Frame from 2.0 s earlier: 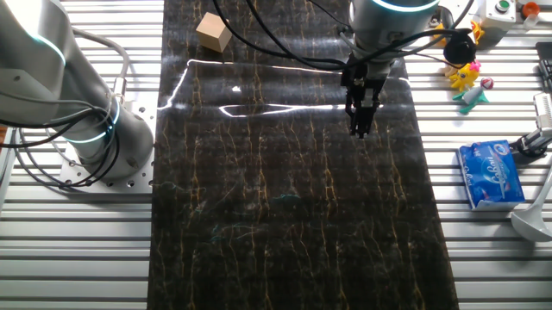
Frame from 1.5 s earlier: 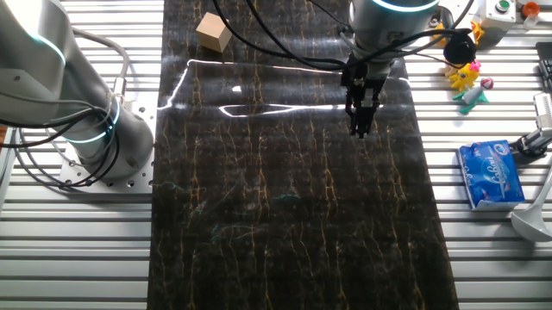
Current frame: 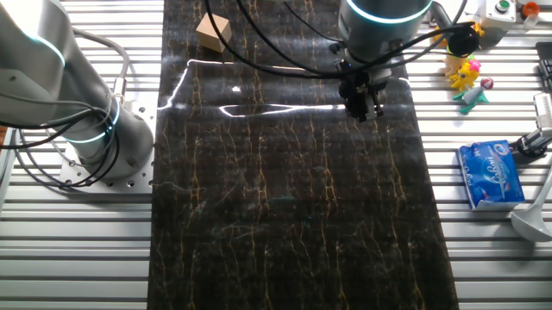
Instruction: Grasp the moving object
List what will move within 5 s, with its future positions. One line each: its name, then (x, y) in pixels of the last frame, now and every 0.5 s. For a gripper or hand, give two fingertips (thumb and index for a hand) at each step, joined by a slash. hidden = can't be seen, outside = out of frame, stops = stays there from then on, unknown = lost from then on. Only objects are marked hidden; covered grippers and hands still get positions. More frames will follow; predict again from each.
orange wind-up toy figure with green base: hidden (271, 7) (282, 40) (292, 69) (299, 85) stops
human hand: outside outside outside (290, 62)/(286, 72) (288, 68)/(288, 83) outside outside outside outside outside outside
gripper: (352, 112)/(352, 112) (352, 112)/(352, 112) (352, 113)/(352, 113) (351, 112)/(351, 112) (351, 112)/(351, 112) (354, 108)/(354, 108) (353, 106)/(357, 114) (361, 117)/(361, 117) (350, 104)/(356, 115) (328, 87)/(339, 112) (325, 87)/(340, 113)

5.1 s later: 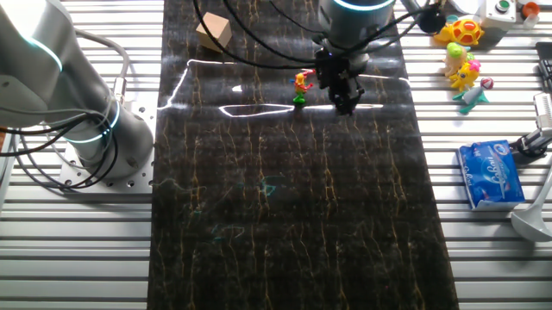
orange wind-up toy figure with green base: (300, 88) (300, 89) (301, 88) (301, 88) (301, 88) (301, 87) (302, 86) (305, 82) (309, 75) (314, 65) (319, 54)
gripper: (325, 89)/(339, 112) (320, 81)/(340, 108) (295, 55)/(314, 84) (291, 61)/(308, 88) (293, 65)/(308, 91) (297, 73)/(309, 93) (301, 77)/(309, 91) (304, 73)/(312, 86) (309, 65)/(317, 79) (316, 55)/(323, 69) (321, 40)/(327, 54)

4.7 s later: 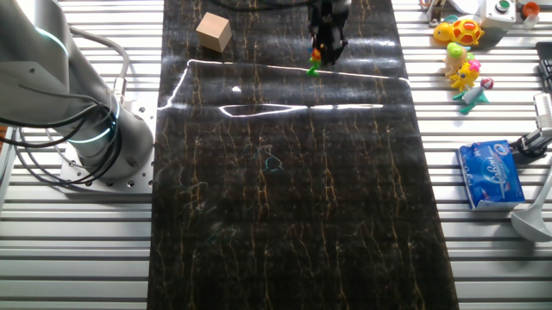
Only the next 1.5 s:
orange wind-up toy figure with green base: (316, 59) (321, 51) (320, 47) (320, 46)
gripper: (316, 55)/(323, 69) (321, 40)/(327, 54) stops

